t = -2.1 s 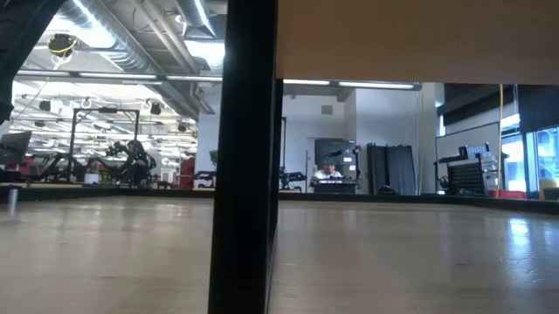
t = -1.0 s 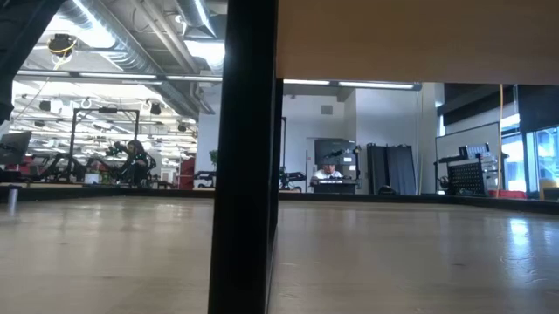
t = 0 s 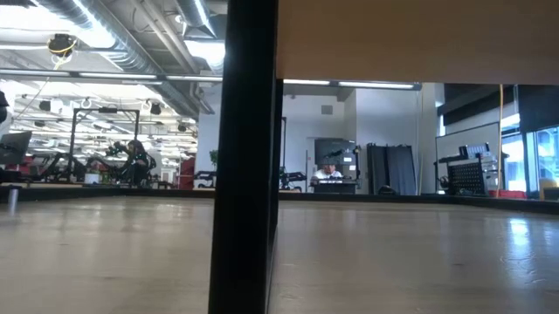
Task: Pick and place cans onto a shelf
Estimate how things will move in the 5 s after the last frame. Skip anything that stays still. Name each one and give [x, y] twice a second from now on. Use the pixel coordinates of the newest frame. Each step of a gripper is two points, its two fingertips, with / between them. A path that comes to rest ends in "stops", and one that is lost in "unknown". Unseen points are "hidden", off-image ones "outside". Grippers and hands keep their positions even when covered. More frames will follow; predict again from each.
robot's left gripper: outside outside outside outside outside outside outside outside [129, 11]/[129, 11] [135, 20]/[135, 20] [133, 17]/[133, 17]
robot's right gripper: outside outside outside outside [503, 13]/[503, 13] [499, 20]/[499, 20] outside [492, 12]/[492, 12] [498, 39]/[498, 39] [489, 39]/[489, 40] [486, 15]/[485, 15]

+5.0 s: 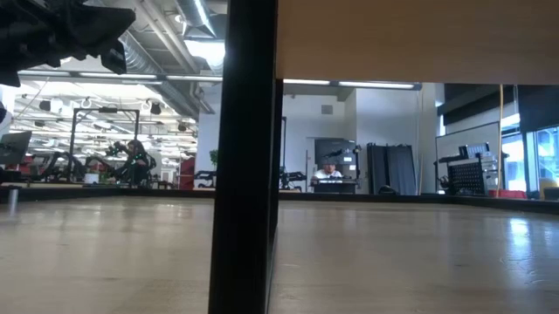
robot's left gripper: [133, 17]/[133, 17] [133, 17]/[133, 17] [133, 18]/[133, 18] [133, 18]/[133, 18] [133, 18]/[133, 18] [136, 20]/[136, 20] [136, 19]/[136, 19] [129, 14]/[129, 14] [120, 9]/[120, 9] [119, 7]/[119, 7] [119, 4]/[119, 4]
robot's right gripper: [486, 15]/[485, 15] [486, 16]/[485, 16] [479, 12]/[477, 15] [473, 5]/[473, 6] outside outside outside outside outside outside outside

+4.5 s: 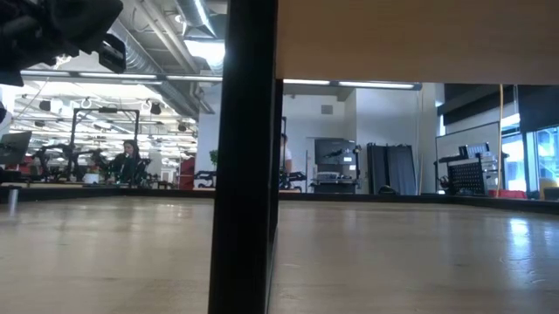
robot's left gripper: [119, 7]/[119, 7] [119, 4]/[119, 4] outside outside stops

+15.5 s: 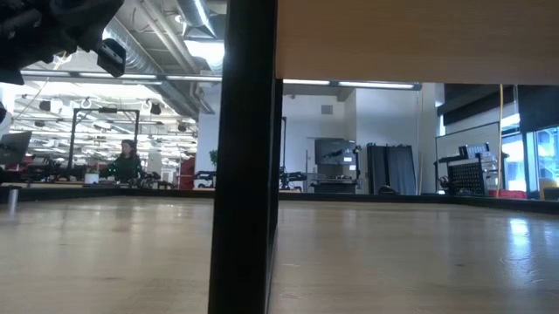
robot's left gripper: [121, 2]/[121, 1] [121, 1]/[121, 1] outside outside outside outside outside stops
robot's right gripper: outside outside outside outside outside outside [453, 7]/[453, 7] [428, 15]/[428, 15] [433, 50]/[433, 50] [433, 64]/[433, 64] [455, 52]/[455, 52]

